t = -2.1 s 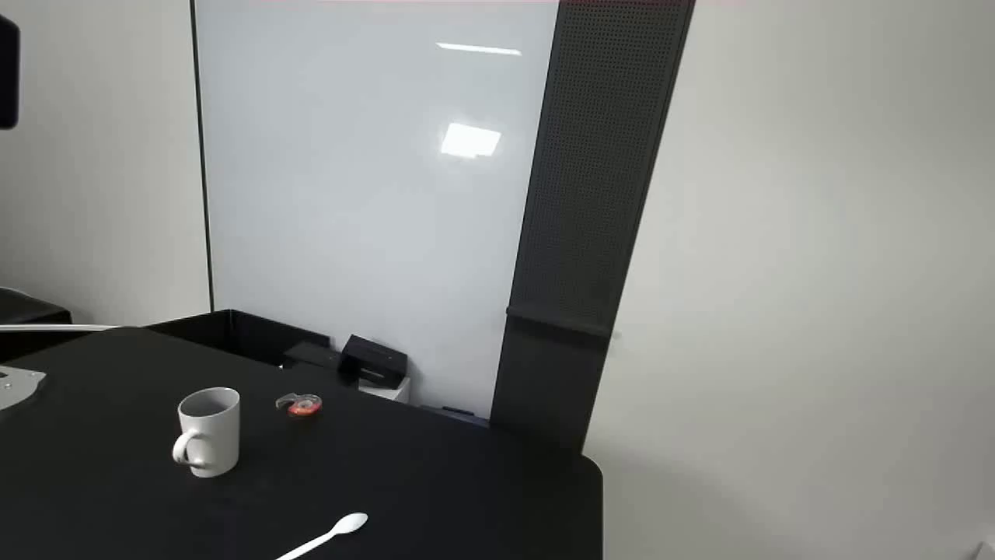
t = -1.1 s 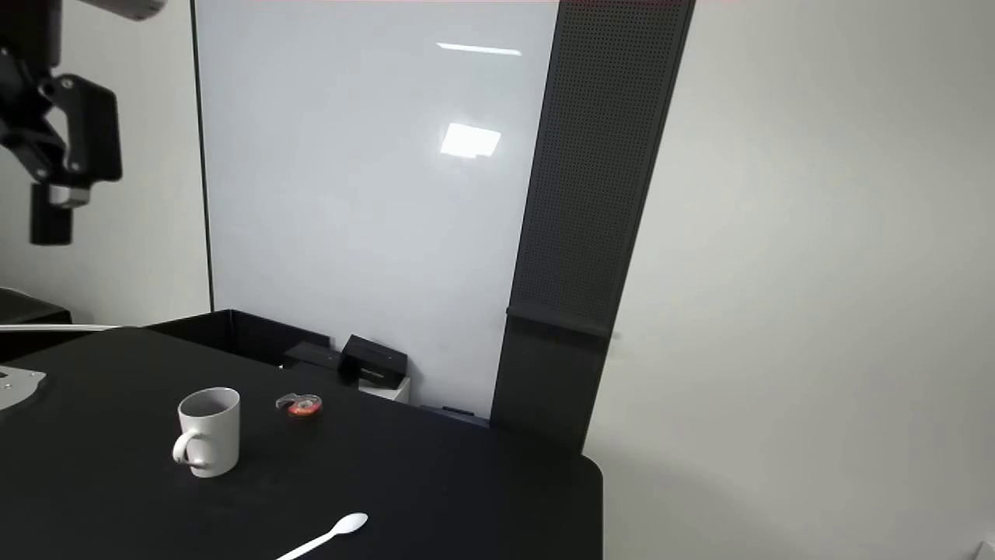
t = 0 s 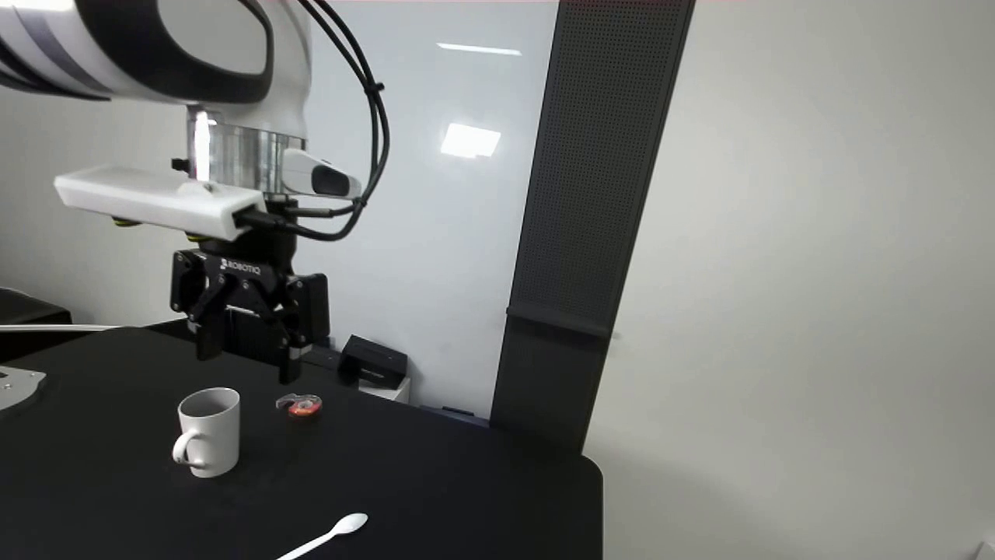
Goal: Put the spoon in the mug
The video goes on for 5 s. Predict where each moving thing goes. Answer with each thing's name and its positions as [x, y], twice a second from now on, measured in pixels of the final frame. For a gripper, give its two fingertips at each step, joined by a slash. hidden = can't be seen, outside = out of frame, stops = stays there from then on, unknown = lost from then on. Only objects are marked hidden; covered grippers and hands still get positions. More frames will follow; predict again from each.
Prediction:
gripper: [289, 377]/[216, 356] [344, 383]/[299, 355] [358, 403]/[335, 372] [341, 431]/[323, 400] [342, 433]/[323, 402] [341, 437]/[321, 406] [342, 464]/[322, 431] [351, 487]/[331, 451] [349, 511]/[331, 473] [341, 527]/[325, 487] [332, 539]/[316, 499]

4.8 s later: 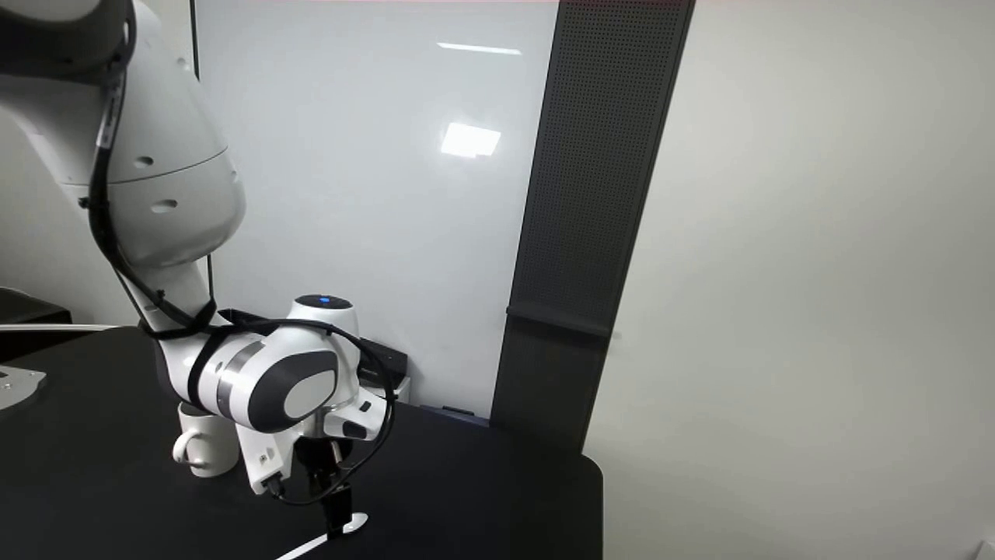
white plastic spoon: [326, 535] [326, 535] [326, 535] [331, 521] [340, 499] [348, 476] [345, 427] [320, 389] [287, 371] [255, 358] [246, 345]
gripper: [334, 534]/[318, 494] [332, 545]/[316, 505] [333, 544]/[320, 514] [335, 532]/[330, 523] [342, 526]/[338, 519] [357, 478]/[353, 472] [358, 423]/[354, 418] [329, 387]/[325, 382] [297, 367]/[292, 362] [258, 359]/[254, 353] [253, 333]/[249, 327]

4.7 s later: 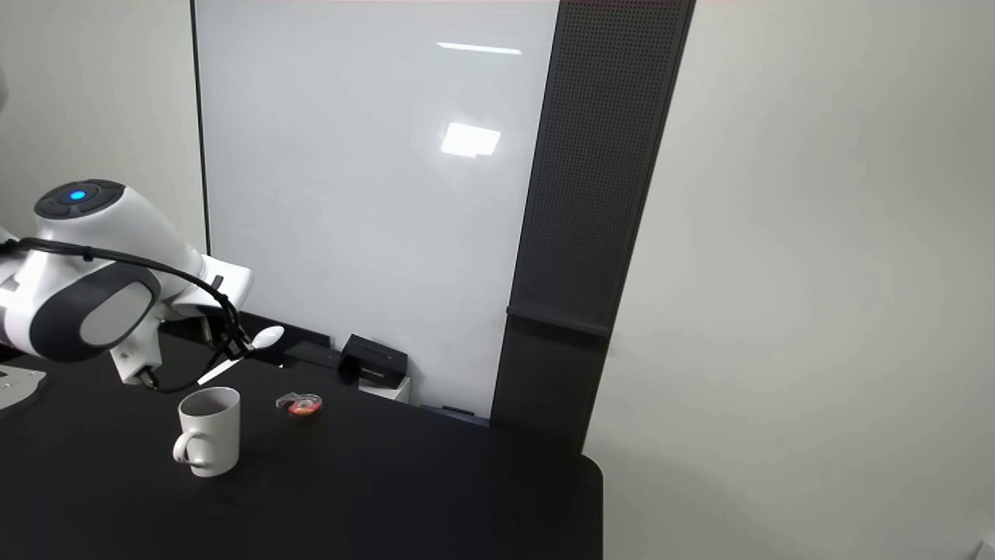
white plastic spoon: [244, 353] [247, 341] [250, 330] [245, 347] [239, 364] [241, 376] [239, 387] [231, 399] [219, 424] stops
gripper: [251, 352]/[248, 346] [258, 324]/[254, 318] [256, 328]/[251, 323] [247, 346]/[242, 341] [246, 359]/[241, 355] [247, 372]/[242, 368] [246, 384]/[241, 380] [239, 389]/[234, 384] [237, 419]/[224, 405] [252, 415]/[230, 387] [276, 387]/[259, 359]

